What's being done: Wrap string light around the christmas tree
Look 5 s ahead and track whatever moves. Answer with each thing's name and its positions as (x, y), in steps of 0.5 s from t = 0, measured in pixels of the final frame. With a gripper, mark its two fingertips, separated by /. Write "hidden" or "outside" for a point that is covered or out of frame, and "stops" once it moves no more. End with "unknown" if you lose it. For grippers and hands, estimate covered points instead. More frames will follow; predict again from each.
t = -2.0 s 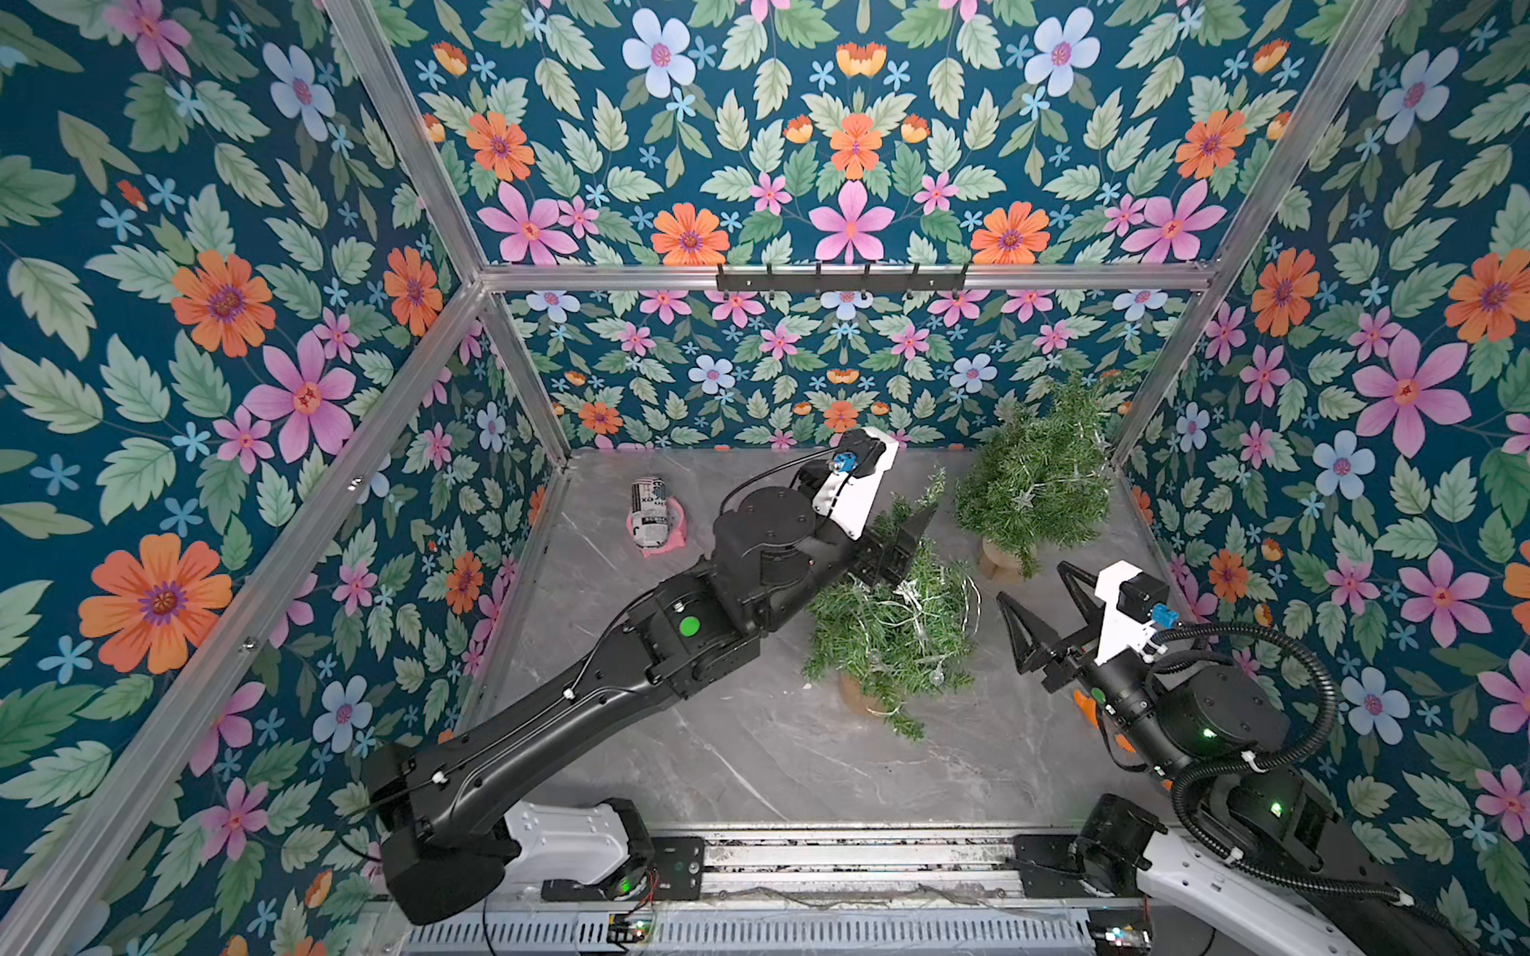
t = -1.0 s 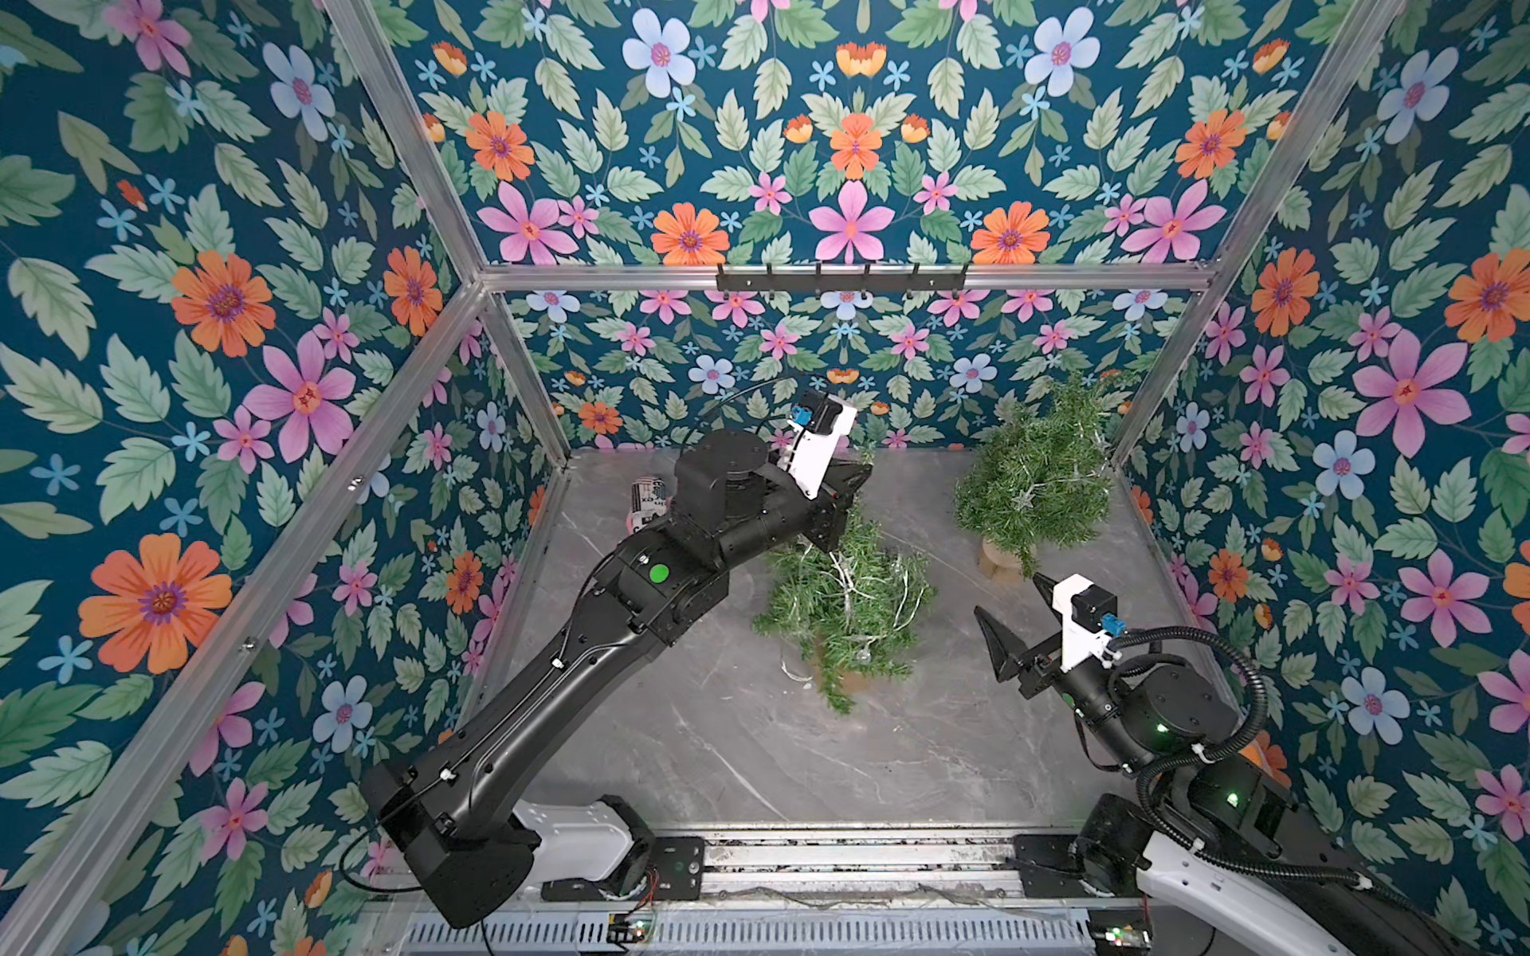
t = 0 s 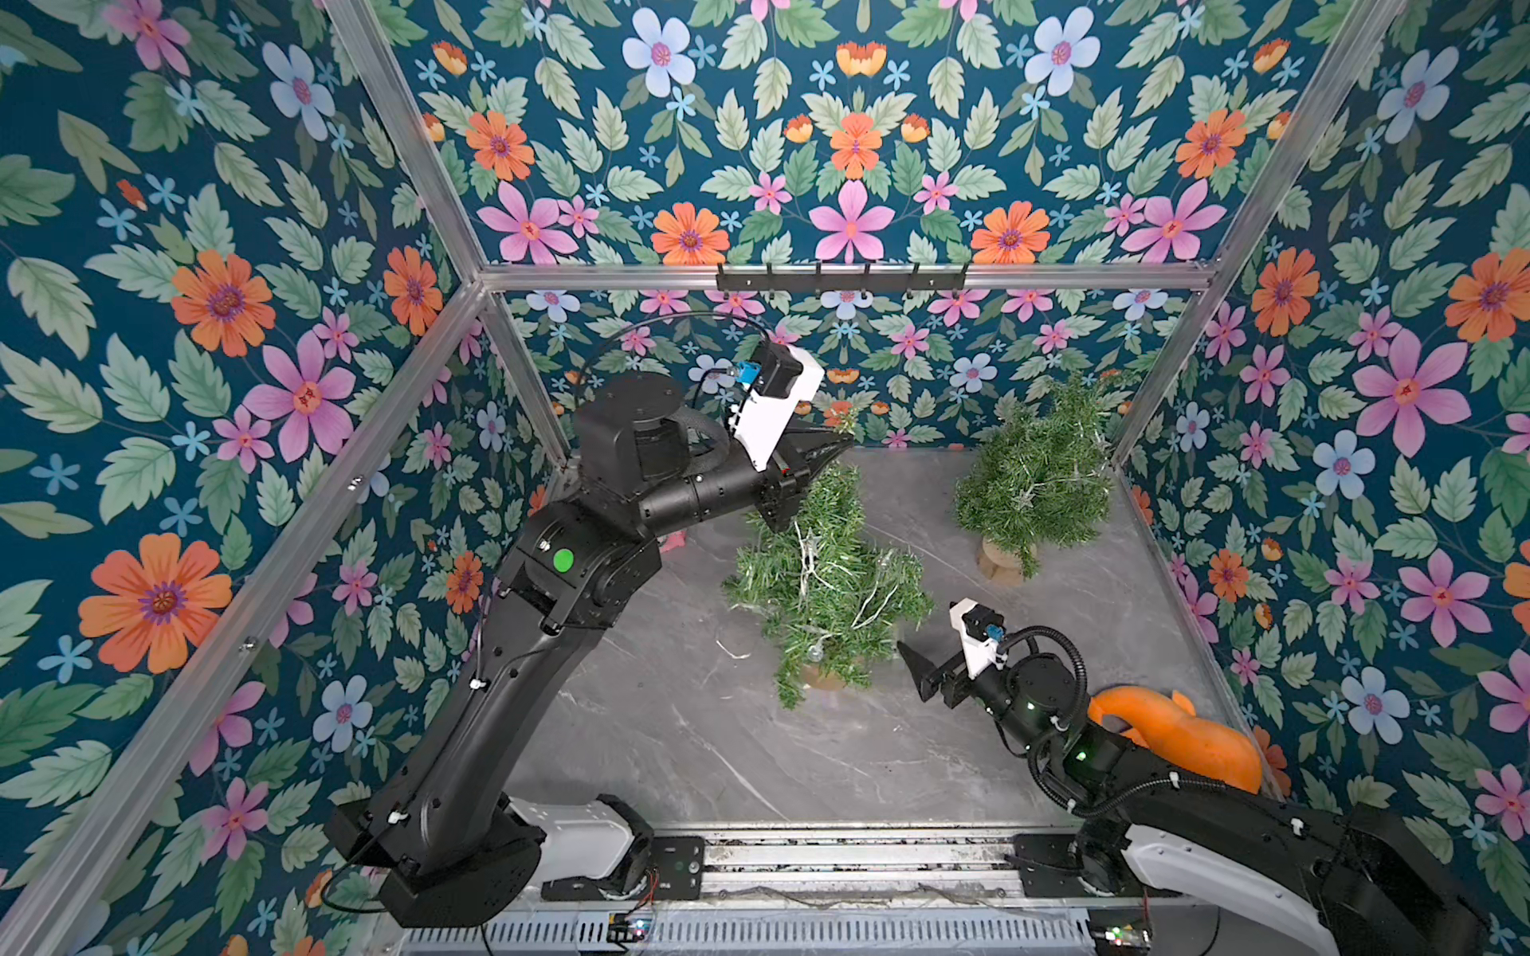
string light with battery box: (815, 581) (819, 587) (821, 600) (836, 600) (851, 600) (849, 592) (844, 583) (847, 579) (851, 567) (850, 546) (843, 541)
robot's left gripper: (850, 436)/(852, 438) (855, 424)/(857, 427) (859, 433)/(861, 435) (853, 444)/(854, 446) (842, 487)/(844, 488) (825, 475)/(827, 477) (789, 452)/(791, 453) (788, 437)/(808, 439) (776, 446)/(821, 460) (803, 466)/(806, 467) (808, 466)/(809, 467)
robot's right gripper: (899, 645)/(948, 609) (884, 659)/(921, 612) (873, 663)/(910, 617) (875, 636)/(889, 619) (913, 608)/(923, 601) (943, 596)/(954, 589) (943, 630)/(953, 622) (925, 652)/(934, 643) (915, 630)/(925, 624) (901, 512)/(913, 506) (865, 465)/(874, 458)

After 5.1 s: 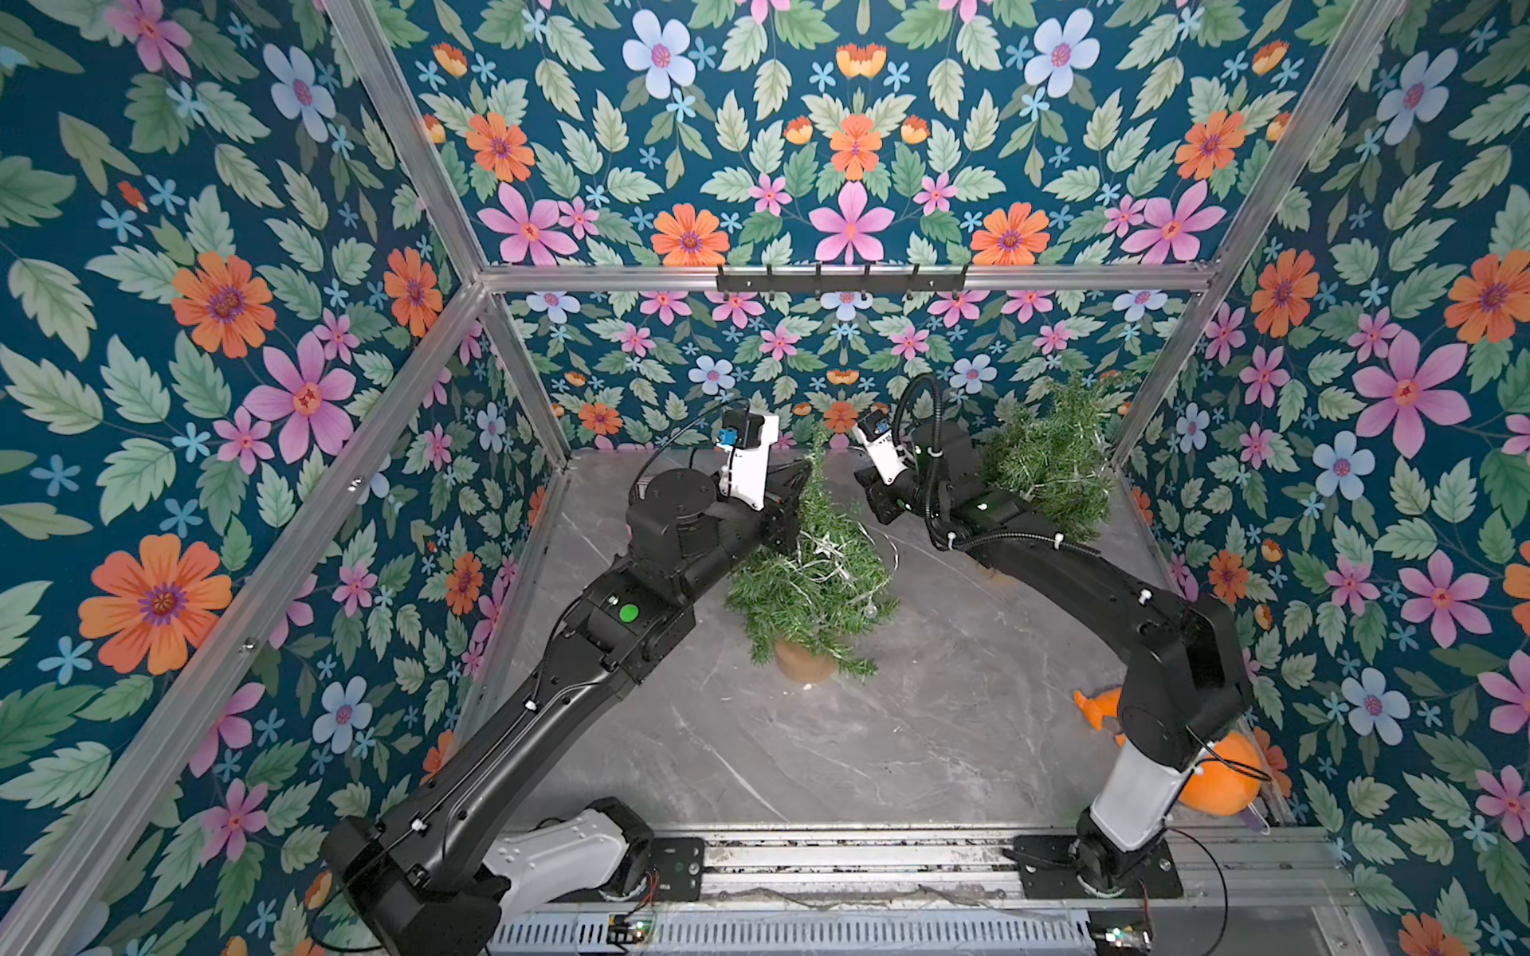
string light with battery box: (841, 543) (841, 550) (851, 547) (847, 565) (841, 576) (835, 578) stops
robot's left gripper: (808, 466)/(809, 467) (803, 470)/(805, 471) (796, 472)/(798, 473) (793, 472)/(795, 472) (793, 472)/(795, 472) (794, 472)/(796, 472) (795, 471)/(797, 471) (795, 471)/(797, 472) (793, 471)/(795, 472) (781, 476)/(809, 485) (740, 457)/(808, 479)
robot's right gripper: (859, 473)/(869, 466) (878, 511)/(887, 504) (908, 552)/(917, 546) (906, 606)/(916, 599) (871, 646)/(879, 640) (849, 641)/(857, 636) (834, 645)/(841, 642) (820, 659)/(833, 653) (833, 655)/(874, 635) (876, 663)/(920, 633) (897, 651)/(944, 619)

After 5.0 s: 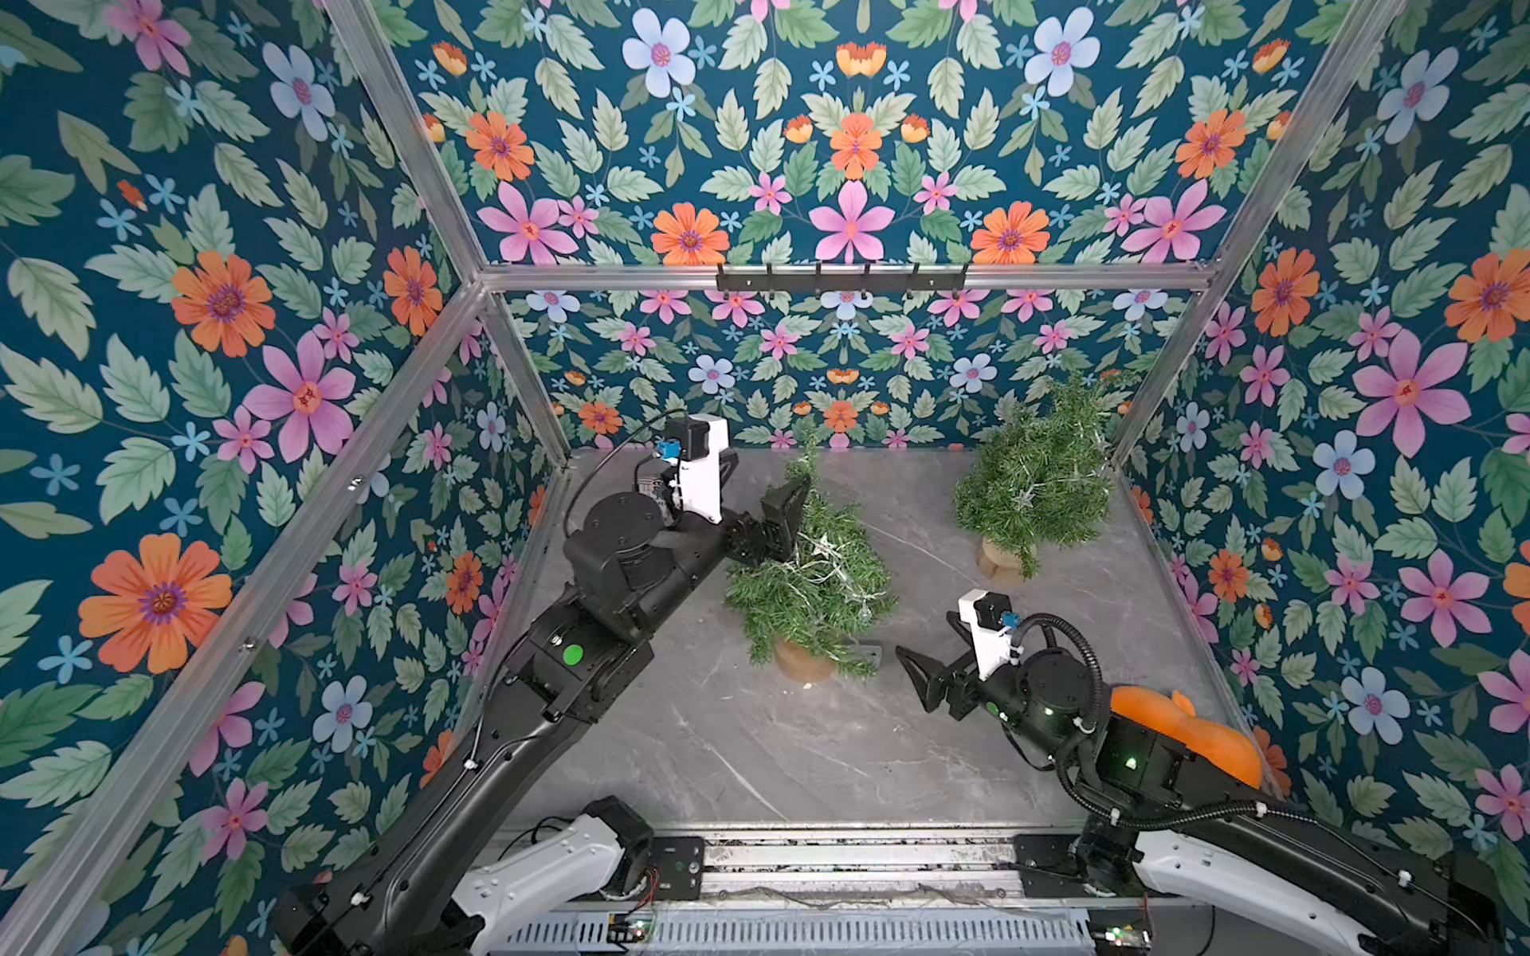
robot's left gripper: (740, 457)/(808, 479) (627, 502)/(706, 497) (583, 581)/(654, 549) (588, 582)/(654, 551) (598, 582)/(663, 555) stops
robot's right gripper: (897, 651)/(944, 619) (994, 604)/(1059, 583) (1030, 599)/(1108, 590) (903, 695)/(941, 665) (860, 684)/(898, 649) (853, 668)/(878, 644) (856, 660)/(867, 647) (849, 678)/(865, 656) (852, 686)/(881, 650) (844, 670)/(873, 635) (842, 668)/(863, 641)

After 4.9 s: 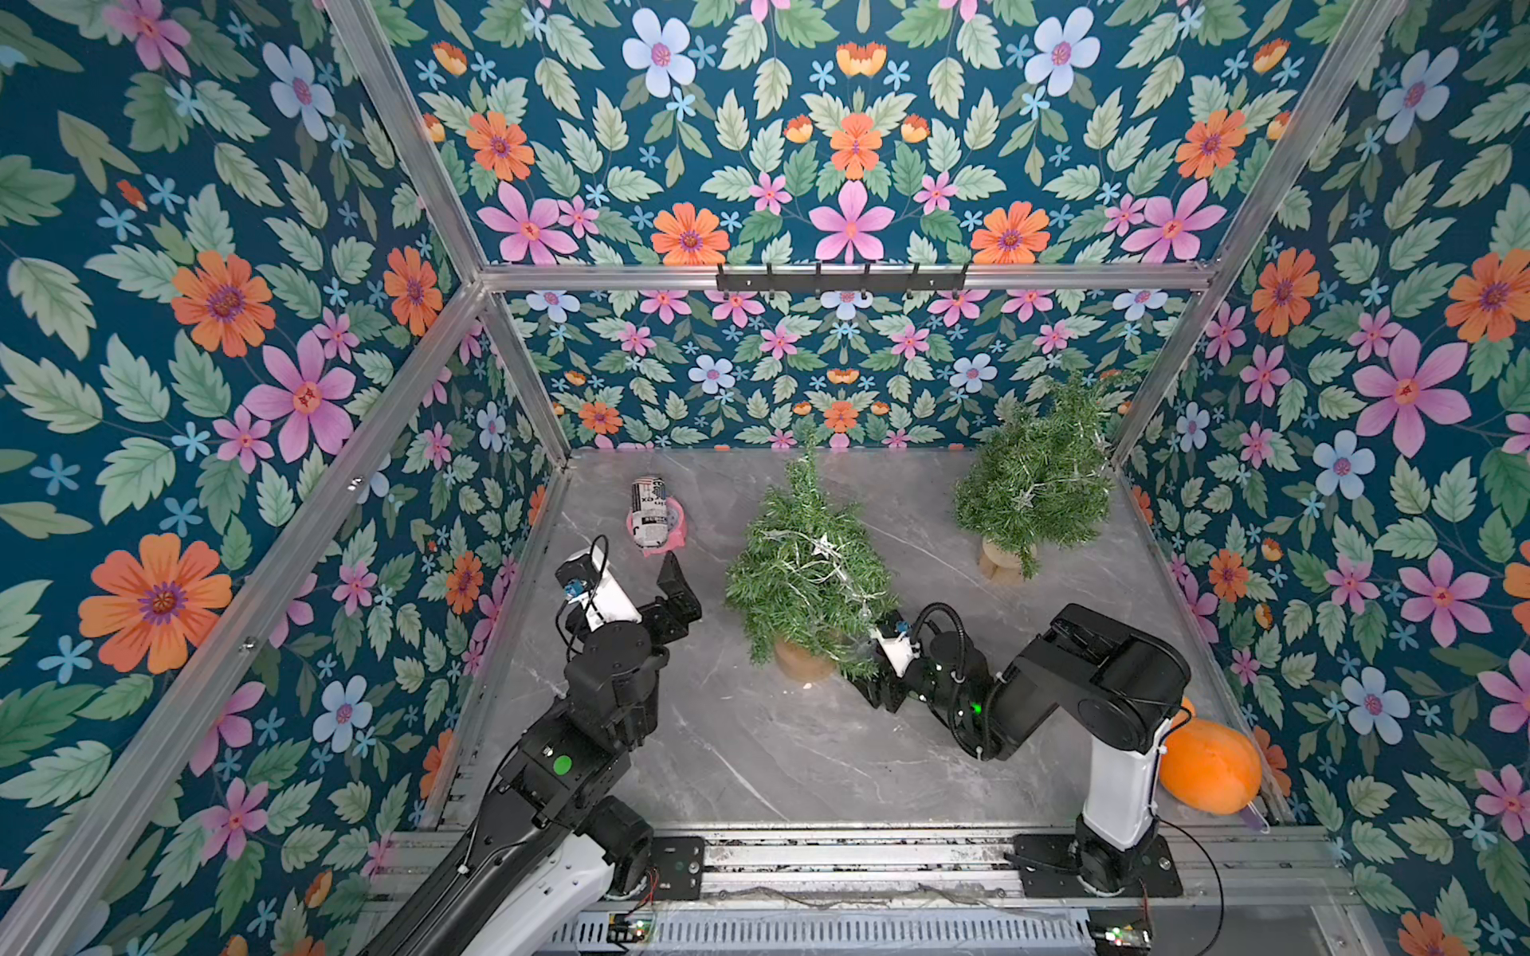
robot's right gripper: (843, 670)/(864, 642) (836, 658)/(854, 634) (846, 676)/(862, 652) (866, 676)/(883, 648) (845, 717)/(857, 685) (801, 696)/(813, 665) (772, 672)/(792, 646) (759, 657)/(789, 631) (751, 666)/(795, 628) (780, 679)/(833, 640) (807, 679)/(864, 645)

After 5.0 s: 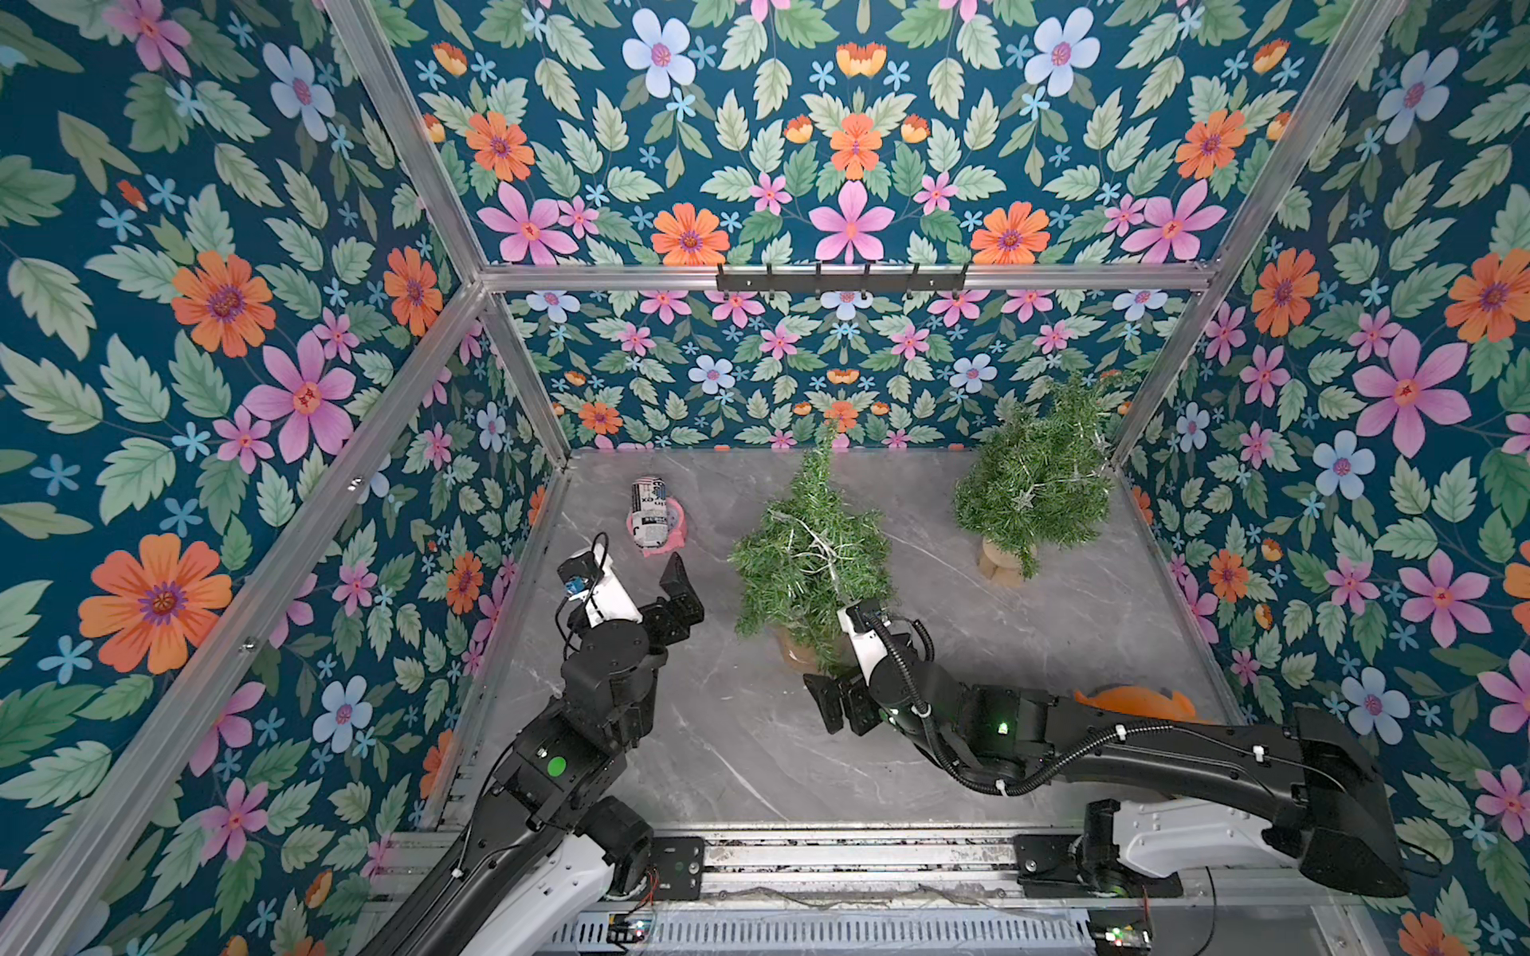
robot's left gripper: (616, 579)/(679, 557) (622, 577)/(682, 559) (713, 622)/(752, 634) (762, 653)/(795, 680) (815, 703)/(844, 747) (835, 692)/(865, 735) (862, 699)/(870, 711) (844, 684)/(853, 695) (810, 678)/(820, 688) (805, 671)/(816, 680) (774, 680)/(785, 688)
robot's right gripper: (807, 679)/(864, 645) (822, 683)/(879, 653) (828, 665)/(858, 650) (823, 652)/(846, 642) (824, 646)/(845, 637) (821, 645)/(842, 637) (819, 642)/(839, 635) (815, 644)/(855, 631) (829, 652)/(878, 640) (841, 665)/(889, 649) (864, 661)/(911, 640)

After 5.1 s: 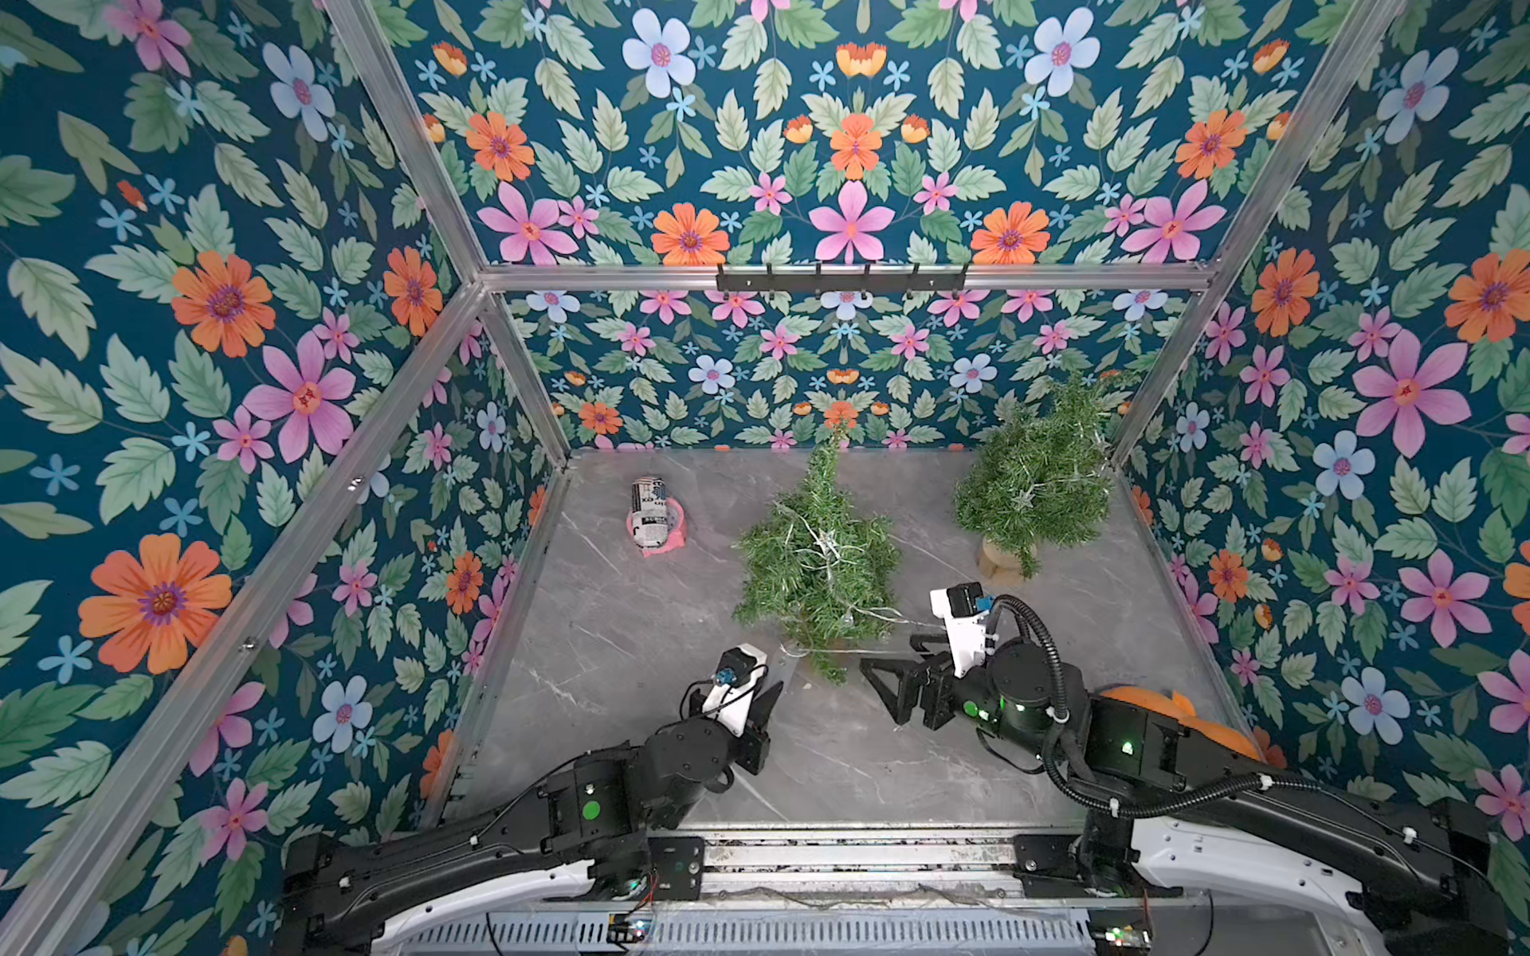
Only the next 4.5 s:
robot's left gripper: (769, 678)/(780, 685) (741, 664)/(754, 666) (759, 656)/(772, 660) (733, 659)/(746, 660) (707, 664)/(720, 663) (717, 636)/(730, 636) (682, 643)/(696, 640) (674, 596)/(689, 595) (675, 514)/(689, 511) (715, 479)/(728, 479)
robot's right gripper: (863, 663)/(910, 641) (858, 672)/(902, 648) (826, 700)/(864, 673) (821, 717)/(828, 692) (841, 738)/(841, 697) (849, 732)/(873, 714) (892, 710)/(925, 693) (920, 673)/(959, 657) stops

